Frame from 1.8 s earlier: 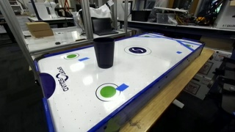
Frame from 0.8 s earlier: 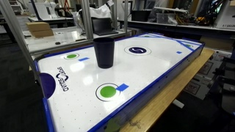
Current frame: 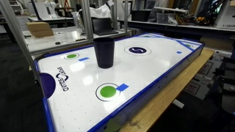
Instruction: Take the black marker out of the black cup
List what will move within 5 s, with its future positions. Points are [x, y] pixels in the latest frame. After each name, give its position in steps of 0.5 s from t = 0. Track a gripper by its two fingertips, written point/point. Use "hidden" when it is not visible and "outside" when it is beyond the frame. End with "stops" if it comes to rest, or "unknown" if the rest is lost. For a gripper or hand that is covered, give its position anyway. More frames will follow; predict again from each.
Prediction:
black robot gripper: outside outside outside outside outside [105, 10]/[122, 8] [103, 12]/[121, 12] [100, 16]/[119, 18] [96, 22]/[115, 26] [95, 29]/[111, 33] [94, 33]/[108, 37]

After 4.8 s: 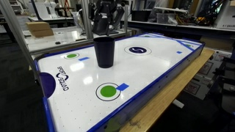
black marker: hidden hidden hidden hidden hidden hidden hidden hidden hidden [101, 48] [99, 27]
black robot gripper: [94, 32]/[108, 36] [96, 35]/[108, 38] [101, 41]/[111, 44] [98, 40]/[108, 43] [95, 39]/[104, 41] [94, 41]/[104, 43] [95, 42]/[102, 44] [96, 43]/[100, 45] [97, 45]/[101, 46] [96, 41]/[99, 42] [92, 17]/[95, 18]

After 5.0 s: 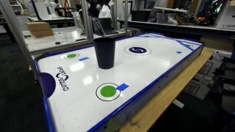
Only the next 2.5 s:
black marker: [99, 27] [119, 23] [128, 35] [134, 52] [131, 57] [130, 57]
black robot gripper: [92, 17]/[95, 18] [112, 15]/[115, 15] [121, 30]/[124, 30] [127, 50]/[131, 50] [121, 47]/[128, 48] [111, 34]/[122, 35]

